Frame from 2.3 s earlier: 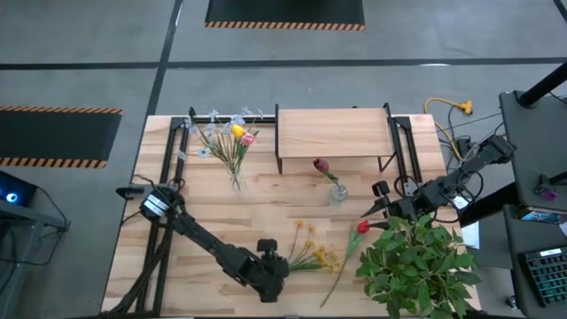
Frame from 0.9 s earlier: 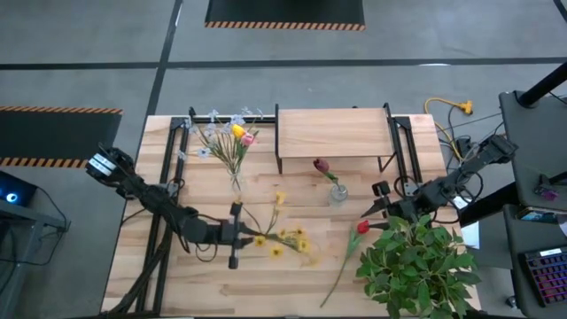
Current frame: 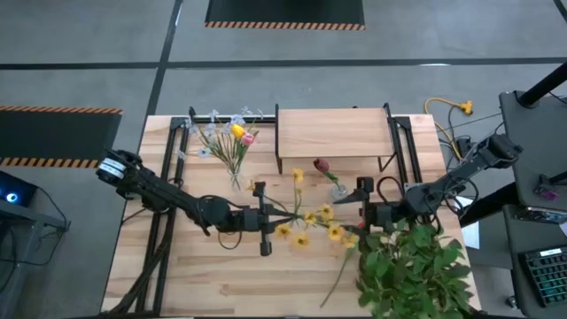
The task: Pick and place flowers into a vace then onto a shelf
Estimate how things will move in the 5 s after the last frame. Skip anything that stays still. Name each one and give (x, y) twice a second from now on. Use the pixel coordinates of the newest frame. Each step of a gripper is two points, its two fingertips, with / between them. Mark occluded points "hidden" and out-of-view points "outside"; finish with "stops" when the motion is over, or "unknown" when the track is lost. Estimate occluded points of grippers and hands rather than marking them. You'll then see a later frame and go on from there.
yellow flower bunch: (309, 216) (318, 205) (321, 191) (322, 181) (322, 177) (322, 173) (333, 164) (350, 160) stops
robot's left gripper: (296, 215)/(296, 215) (302, 208)/(302, 208) (303, 196)/(303, 196) (304, 187)/(304, 187) (306, 181)/(306, 181) (306, 180)/(306, 180) (302, 173)/(305, 183) (288, 179)/(291, 194) stops
robot's right gripper: (334, 225)/(334, 204) (335, 210)/(336, 191) (338, 197)/(335, 177) (325, 188)/(322, 168) (308, 188)/(305, 169) (306, 183)/(304, 174) (309, 177)/(309, 176) (337, 177)/(337, 176) (342, 175)/(342, 175) (340, 169)/(340, 169) (343, 171)/(343, 170)

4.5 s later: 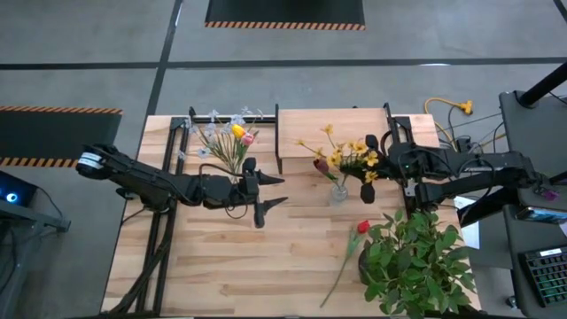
robot's left gripper: (284, 180)/(287, 195) (284, 180)/(287, 195) (284, 181)/(287, 196) (284, 181)/(287, 196) (284, 181)/(287, 196) (284, 181)/(287, 196) (282, 184)/(285, 199) (281, 187)/(284, 201) (298, 215)/(295, 230) (314, 232)/(313, 248) (321, 243)/(325, 257)
robot's right gripper: (340, 169)/(340, 169) (343, 171)/(343, 170) (339, 176)/(339, 175) (337, 178)/(337, 176) (346, 184)/(348, 172) (361, 189)/(362, 177) (365, 203)/(363, 190) (366, 217)/(360, 203) (369, 223)/(362, 209) stops

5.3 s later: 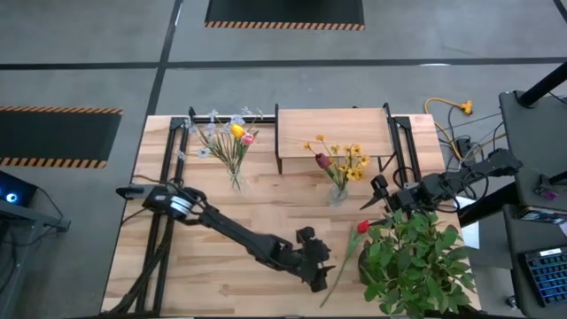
red tulip: (348, 255) (348, 255) (348, 255) (348, 255) (348, 255) (345, 251) (336, 247) (330, 244) (328, 243) (322, 239) (317, 233)
robot's left gripper: (331, 251)/(335, 265) (341, 253)/(345, 266) (341, 252)/(345, 265) (342, 263)/(345, 276) (341, 262)/(344, 273) (338, 261)/(338, 261) (315, 250)/(315, 250) (310, 249)/(310, 249) (301, 244)/(303, 251) (296, 249)/(296, 250) (287, 239)/(287, 239)

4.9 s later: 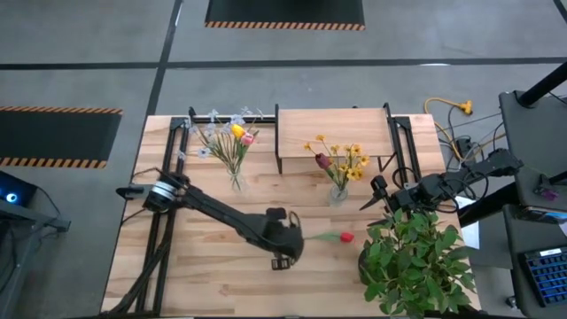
red tulip: (317, 237) (316, 236) (308, 242) (307, 244) (306, 244) (304, 243) (307, 243) (307, 226) (308, 214) stops
robot's left gripper: (288, 241)/(288, 241) (280, 237)/(280, 237) (280, 232)/(280, 232) (290, 232)/(289, 244) (296, 236)/(294, 248) (294, 243)/(294, 244) (297, 241)/(297, 241) (302, 226)/(302, 226) (309, 213)/(309, 213) stops
robot's right gripper: (367, 225)/(360, 211) (368, 224)/(361, 210) (370, 222)/(363, 207) (366, 224)/(359, 209) (366, 224)/(359, 210) (366, 224)/(359, 210) (367, 224)/(360, 210) (367, 224)/(360, 209) (356, 221)/(352, 206) (336, 220)/(333, 204) (333, 228)/(329, 212)

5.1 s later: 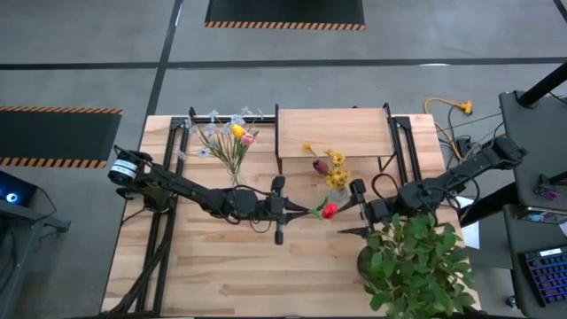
red tulip: (311, 212) (313, 216) (321, 216) (329, 215) (334, 214) (339, 209) (353, 199) (365, 184) (366, 178) (360, 179) (357, 181)
robot's left gripper: (310, 211)/(310, 211) (311, 216)/(311, 216) (315, 210)/(315, 210) (327, 213)/(327, 213) (328, 212)/(328, 212) (328, 211)/(328, 212) (310, 208)/(310, 220) (294, 211)/(293, 223) (280, 208)/(280, 219) stops
robot's right gripper: (337, 231)/(333, 215) (338, 228)/(335, 211) (337, 221)/(335, 204) (336, 219)/(334, 202) (336, 217)/(335, 206) (336, 212)/(336, 211) (349, 201)/(349, 201) (367, 177)/(367, 177) (370, 171)/(370, 171) (364, 173)/(364, 173) (360, 176)/(360, 176)

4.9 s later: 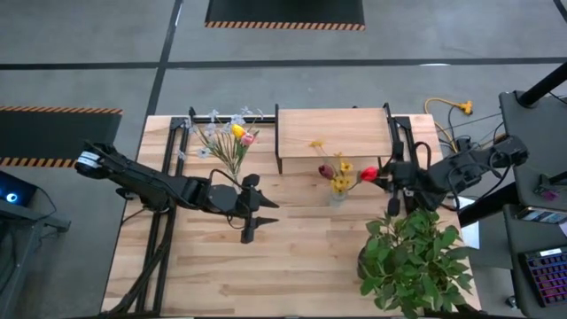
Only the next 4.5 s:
dark purple tulip: (330, 178) (334, 180) (336, 184) (335, 189) stops
robot's left gripper: (279, 207)/(278, 219) (278, 208)/(278, 219) (279, 207)/(278, 219) (279, 207)/(278, 219) (279, 207)/(278, 219) (272, 202)/(271, 214) (242, 189)/(242, 201) (236, 191)/(235, 203) (230, 194)/(229, 205) (230, 186)/(230, 186)
robot's right gripper: (361, 175)/(361, 175) (358, 175)/(358, 175) (354, 174)/(354, 174) (352, 176)/(352, 174) (358, 183)/(361, 170) (368, 183)/(370, 169) (377, 181)/(378, 169) (367, 188)/(369, 178) (372, 218)/(369, 209) (372, 198)/(372, 197)

